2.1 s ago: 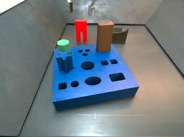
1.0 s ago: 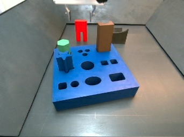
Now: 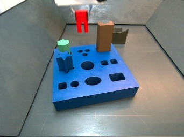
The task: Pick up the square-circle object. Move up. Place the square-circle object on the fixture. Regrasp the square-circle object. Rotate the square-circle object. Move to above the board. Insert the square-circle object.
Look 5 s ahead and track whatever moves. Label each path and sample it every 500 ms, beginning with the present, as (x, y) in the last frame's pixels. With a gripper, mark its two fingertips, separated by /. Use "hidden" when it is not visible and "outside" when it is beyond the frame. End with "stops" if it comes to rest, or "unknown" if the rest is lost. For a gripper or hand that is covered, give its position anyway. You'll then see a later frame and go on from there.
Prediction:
red two-legged square-circle peg: (82, 21) (83, 10) (84, 0) hidden hidden hidden hidden hidden hidden (79, 7) (77, 21)
gripper: (87, 21)/(79, 21) (87, 2)/(79, 2) outside outside outside outside outside outside outside outside (81, 16)/(59, 18)

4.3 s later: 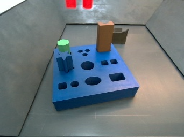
red two-legged square-circle peg: (79, 1) (78, 16) (76, 30) (77, 41) (75, 49) (70, 55) (70, 56) (69, 58) (70, 60) (68, 64) (67, 67)
gripper: outside (81, 6)/(59, 6) (85, 30)/(64, 31) (88, 42)/(70, 44) (85, 50)/(68, 53) (81, 54)/(64, 57) (81, 52)/(64, 55) (80, 58)/(63, 60) (80, 61)/(64, 63) (78, 65)/(62, 67) (77, 67)/(61, 70)

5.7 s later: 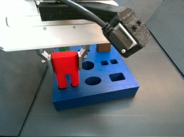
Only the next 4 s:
red two-legged square-circle peg: (66, 69) (65, 71) (65, 71) (68, 70) (71, 69) (71, 71) (74, 71) stops
blue board with shaped holes: (93, 76) (92, 75) (91, 74) (93, 72) (95, 71) (95, 70) (97, 70) stops
blue star peg: hidden (64, 61) (64, 60) (67, 58) (69, 57) (69, 57) (71, 56) (72, 55) (71, 55)
gripper: (76, 69)/(60, 71) (75, 71)/(59, 73) (74, 71)/(59, 73) (76, 70)/(61, 72) (79, 71)/(65, 73) (79, 72)/(65, 74) (84, 72)/(71, 74) (83, 73)/(70, 75) (82, 74)/(69, 75)

